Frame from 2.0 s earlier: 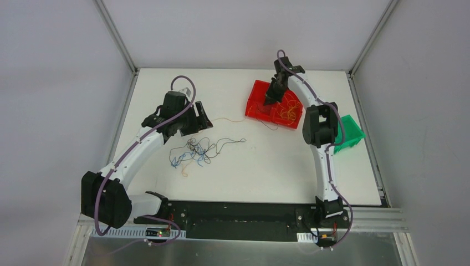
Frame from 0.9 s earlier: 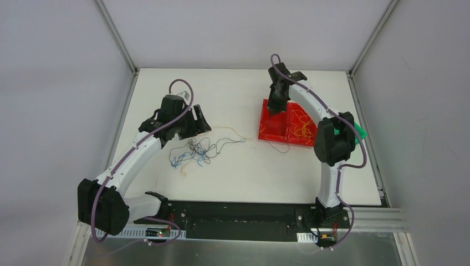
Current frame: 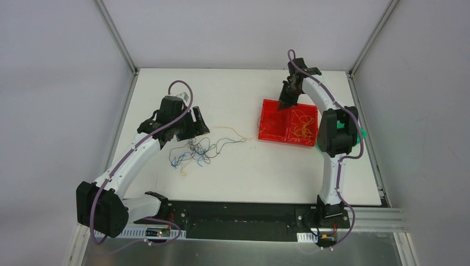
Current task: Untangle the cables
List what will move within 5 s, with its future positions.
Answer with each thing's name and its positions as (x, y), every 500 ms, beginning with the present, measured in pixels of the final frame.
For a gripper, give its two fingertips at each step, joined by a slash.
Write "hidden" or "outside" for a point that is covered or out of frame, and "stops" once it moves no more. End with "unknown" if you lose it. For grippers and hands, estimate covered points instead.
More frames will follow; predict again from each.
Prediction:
thin black cable: (191, 151) (191, 151) (191, 151) (191, 151) (191, 151) (191, 151) (191, 151) (191, 151) (191, 150) (191, 150) (200, 154)
blue cable: (191, 156) (191, 156) (191, 156) (191, 156) (191, 156) (191, 156) (191, 156) (191, 156) (192, 155) (194, 154) (202, 154)
robot's left gripper: (195, 134)/(209, 130) (194, 134)/(207, 130) (193, 135)/(207, 131) (193, 136)/(207, 132) (196, 142)/(209, 138) (209, 147)/(223, 148) (219, 143)/(233, 145) (229, 141)/(242, 145) (237, 140)/(238, 140) (227, 122)/(227, 122) (237, 110)/(237, 110)
robot's right gripper: (280, 109)/(280, 109) (289, 106)/(289, 106) (274, 121)/(274, 121) (274, 119)/(278, 120) (271, 100)/(290, 107) (274, 130)/(294, 137) (278, 143)/(297, 152) (275, 143)/(291, 152) (273, 129)/(287, 138) (258, 122)/(274, 128) (240, 138)/(252, 133)

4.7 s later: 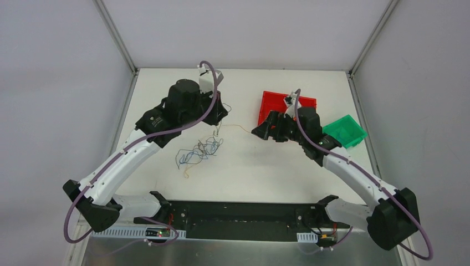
long black cable: (210, 139) (216, 141) (221, 143) (225, 133) (228, 129) (228, 122) (242, 120) (249, 126) (253, 133) (260, 136) (267, 138)
thin black cable: (196, 151) (203, 156) (209, 160) (211, 159) (214, 157) (211, 154) (198, 151) (191, 152) (188, 154) (186, 154) (183, 154)
blue cable: (198, 153) (206, 155) (211, 157) (214, 155) (219, 153) (218, 146) (204, 145) (193, 146) (188, 149) (185, 151) (183, 153)
orange cable: (221, 138) (225, 143) (228, 147) (229, 146) (232, 146) (231, 140) (225, 136) (219, 136) (217, 136) stops
robot's left gripper: (228, 112)/(228, 112) (241, 112)/(241, 112) (235, 118)/(235, 118) (205, 134)/(224, 131) (208, 148)/(224, 150) (218, 146)/(226, 148) (204, 141)/(205, 141) (190, 144)/(190, 144) (184, 149)/(186, 147) (185, 146)/(185, 146) (169, 154)/(169, 153)
robot's right gripper: (252, 131)/(266, 132) (230, 144)/(241, 137) (223, 134)/(223, 134) (224, 133)/(224, 133) (231, 120)/(231, 120) (229, 113)/(229, 113) (271, 105)/(271, 105) (310, 121)/(310, 121) (315, 123)/(315, 123) (310, 115)/(310, 115) (352, 113)/(352, 113)

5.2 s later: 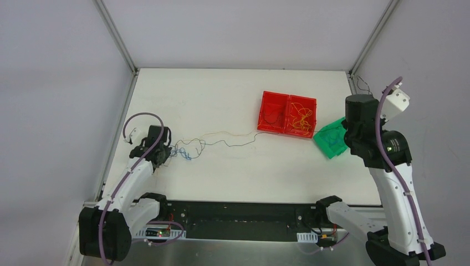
long black cable: (268, 135) (254, 146) (239, 161) (242, 163) (243, 163) (248, 163) (258, 160) (268, 153) (293, 158) (297, 158) (303, 158)
thin black cable: (179, 151) (177, 152) (182, 148) (182, 148) (182, 148) (182, 148) (187, 146) (195, 143) (210, 141) (212, 141) (214, 141)
blue cable: (180, 152) (185, 149) (186, 146) (186, 146) (186, 146) (186, 146) (186, 146) (185, 147) (183, 148) (175, 147) (171, 148)
orange cable: (213, 137) (216, 136) (216, 135) (216, 135) (216, 135) (216, 135) (216, 135) (219, 133) (220, 130) (216, 132) (216, 133)
robot's left gripper: (164, 154)/(164, 154) (170, 145)/(170, 145) (175, 142)/(175, 142) (176, 142)/(176, 142) (176, 142)/(176, 142) (176, 142)/(176, 142) (176, 142)/(176, 142) (175, 140)/(175, 139) (170, 143)/(170, 143) (164, 139)/(164, 139) (155, 140)/(155, 140)
robot's right gripper: (358, 118)/(358, 118) (292, 133)/(292, 133) (262, 169)/(277, 166) (230, 158)/(250, 151) (206, 167)/(223, 158) (207, 169)/(211, 166) (235, 163)/(235, 163) (260, 148)/(260, 148) (301, 143)/(301, 143) (305, 146)/(305, 146) (316, 143)/(316, 143)

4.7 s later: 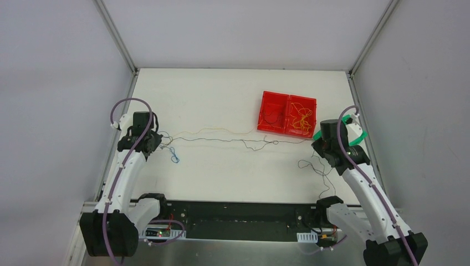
long black cable: (300, 157) (305, 159) (303, 154) (301, 150) (301, 150) (305, 154) (313, 164) (310, 166) (309, 167) (306, 168) (302, 168)
thin black cable: (213, 140) (214, 142) (220, 137) (227, 133) (229, 132) (222, 128) (201, 123) (206, 137) (212, 160) stops
blue cable: (170, 147) (172, 148) (184, 149) (194, 149) stops
orange cable: (214, 132) (217, 134) (226, 131) (234, 129) stops
robot's left gripper: (155, 141)/(155, 141) (155, 141)/(161, 135) (183, 133)/(201, 127) (219, 125)/(234, 132) (239, 120)/(249, 133) (241, 121)/(241, 121) (192, 119)/(192, 119) (189, 129)/(204, 125) (196, 131)/(215, 130) (206, 137)/(224, 138) (211, 142)/(228, 144)
robot's right gripper: (318, 144)/(318, 144) (304, 141)/(304, 141) (297, 139)/(297, 139) (296, 122)/(296, 122) (293, 122)/(293, 122) (302, 122)/(302, 122) (316, 130)/(316, 130) (301, 139)/(301, 139) (296, 149)/(296, 149) (301, 153)/(316, 169) (305, 162)/(321, 179)

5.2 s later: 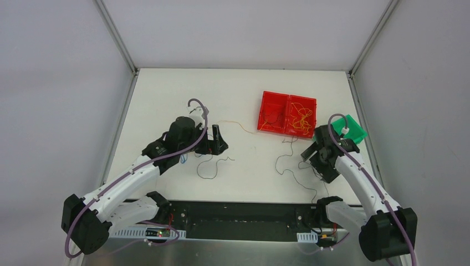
long black cable: (302, 168) (302, 168) (301, 168) (297, 166) (288, 161) (278, 157) (279, 157) (280, 158) (281, 158) (283, 155) (283, 146)
robot's left gripper: (210, 143)/(227, 145) (211, 147)/(227, 151) (211, 149)/(228, 152) (212, 151)/(228, 154) (230, 158)/(244, 160) (235, 151)/(249, 151) (234, 151)/(248, 151) (232, 149)/(246, 149) (225, 144)/(240, 144) (219, 142)/(234, 142) (208, 139)/(223, 139)
robot's right gripper: (306, 161)/(323, 178) (299, 156)/(312, 171) (305, 166)/(305, 166) (291, 157)/(291, 157) (276, 157)/(276, 157) (262, 153)/(263, 153) (258, 153)/(266, 155) (256, 151)/(267, 152) (253, 151)/(267, 151) (261, 150)/(261, 150) (265, 127)/(265, 127)

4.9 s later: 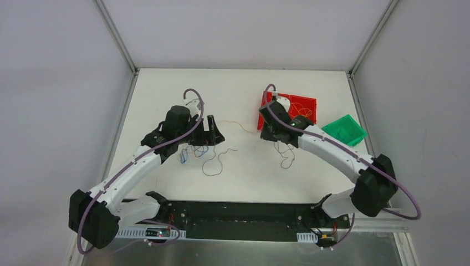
long black cable: (283, 148) (281, 137) (279, 125) (277, 113) stops
robot's left gripper: (208, 138)/(224, 138) (205, 141)/(221, 141) (202, 135)/(219, 134) (200, 135)/(217, 134) (200, 135)/(217, 133) (200, 134)/(217, 133) (200, 134)/(217, 133) (200, 135)/(217, 133) (200, 135)/(217, 134) (197, 136)/(214, 135) (192, 136)/(210, 134)
robot's right gripper: (264, 134)/(264, 134) (269, 100)/(269, 100) (270, 89)/(270, 89) (276, 94)/(276, 94) (276, 118)/(276, 118) (273, 106)/(273, 106) (276, 116)/(276, 116) (275, 107)/(278, 108) (272, 95)/(289, 101) (263, 91)/(283, 94) (234, 104)/(251, 102)

